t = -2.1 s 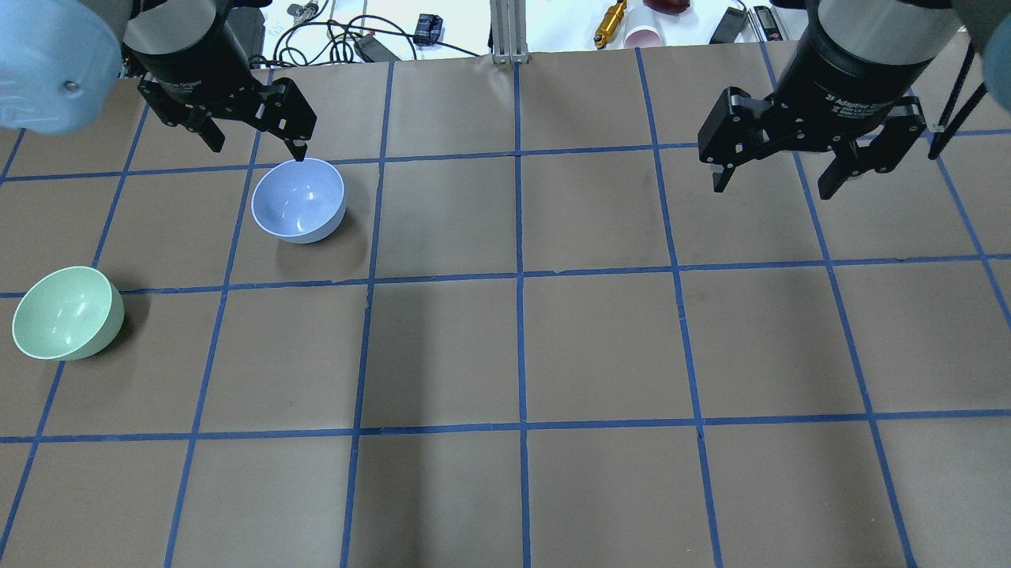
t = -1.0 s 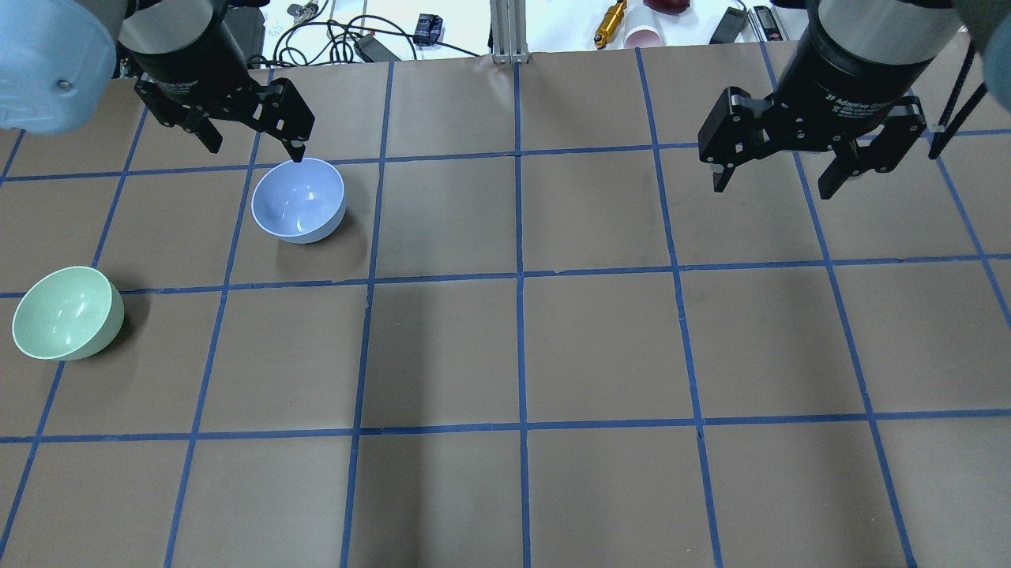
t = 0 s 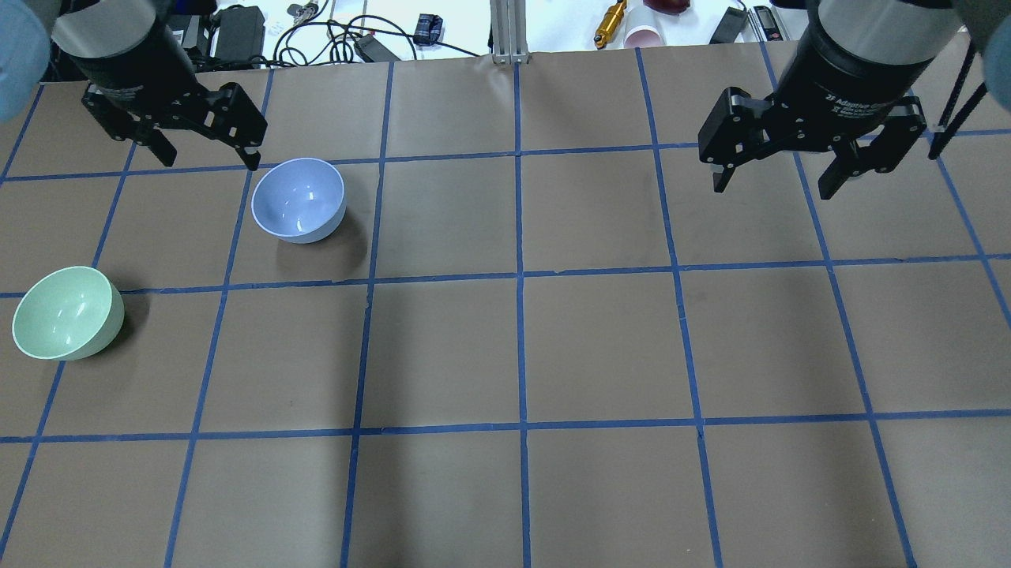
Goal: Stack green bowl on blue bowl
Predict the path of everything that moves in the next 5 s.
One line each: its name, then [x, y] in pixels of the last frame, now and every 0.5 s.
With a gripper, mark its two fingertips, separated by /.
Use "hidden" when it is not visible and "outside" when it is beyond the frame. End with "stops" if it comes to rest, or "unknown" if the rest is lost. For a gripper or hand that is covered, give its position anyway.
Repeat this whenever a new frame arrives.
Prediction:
robot's left gripper: [175, 161]/[252, 164] [79, 177]/[154, 175] [16, 225]/[82, 227] outside/[37, 268] outside/[26, 285] outside/[30, 299] outside/[44, 311] [18, 325]/[62, 324] [25, 327]/[68, 326] [30, 330]/[72, 328] [38, 332]/[73, 331]

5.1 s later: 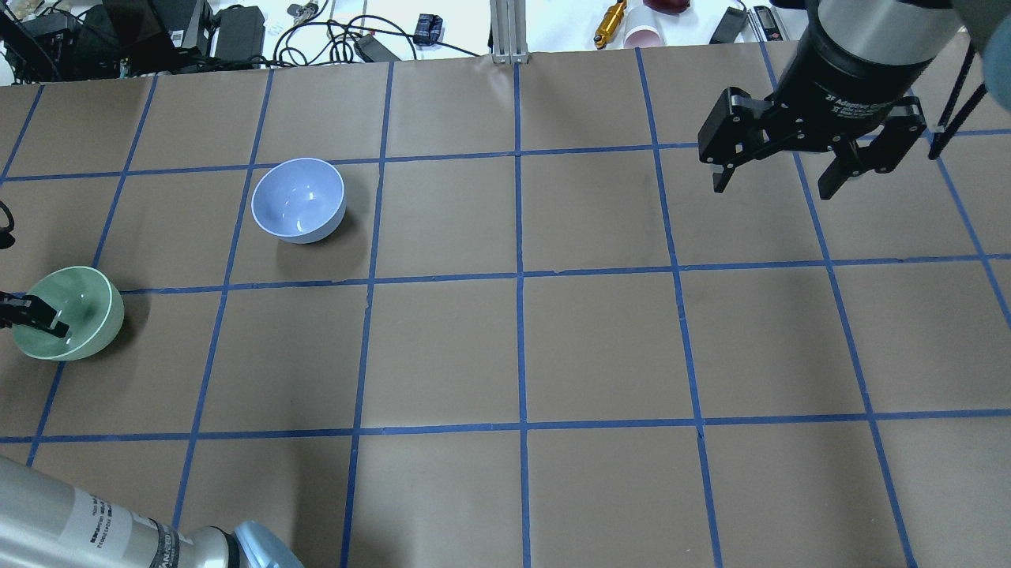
green bowl: [68, 314] [68, 320] [69, 321] [71, 320] [76, 310] [97, 281] [152, 228] [208, 177] [247, 155] [270, 154] [278, 162]
robot's left gripper: [45, 333]/[72, 332] [60, 336]/[66, 335] [61, 337]/[66, 337] [59, 335]/[64, 335] [61, 326]/[66, 326] [81, 296]/[85, 295] [131, 247]/[137, 246] [185, 198]/[190, 197] [227, 179]/[232, 177] [246, 183]/[251, 181] [252, 189]/[257, 187]

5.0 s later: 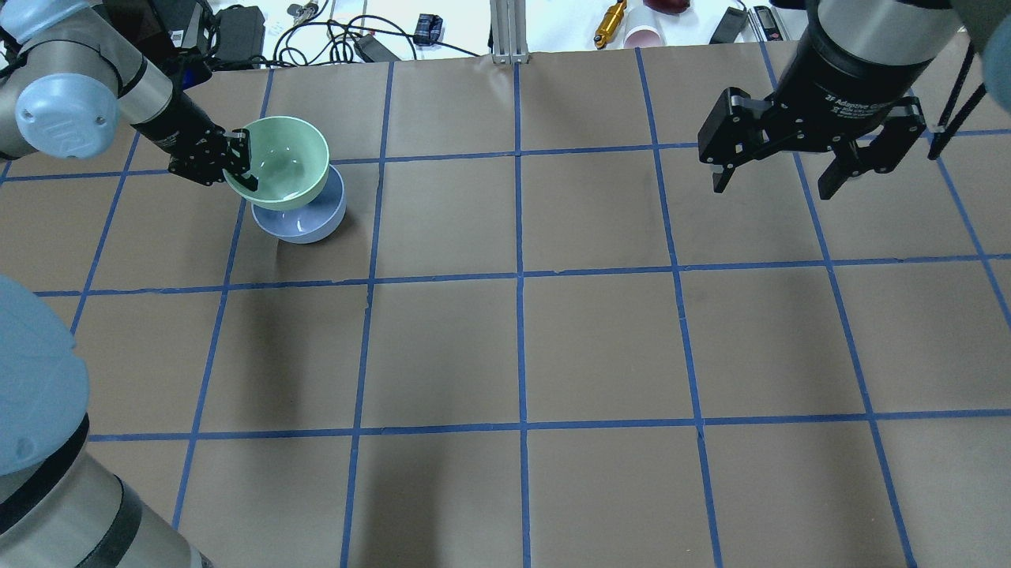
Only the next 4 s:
green bowl: [278, 163] [285, 177] [292, 191] stops
robot's left gripper: [252, 189]/[257, 187] [256, 195]/[262, 194] [254, 199]/[265, 195] [225, 193]/[272, 178] [229, 168]/[284, 158] [254, 142]/[324, 144] [227, 146]/[306, 151] [218, 172]/[300, 177] [205, 142]/[287, 148]

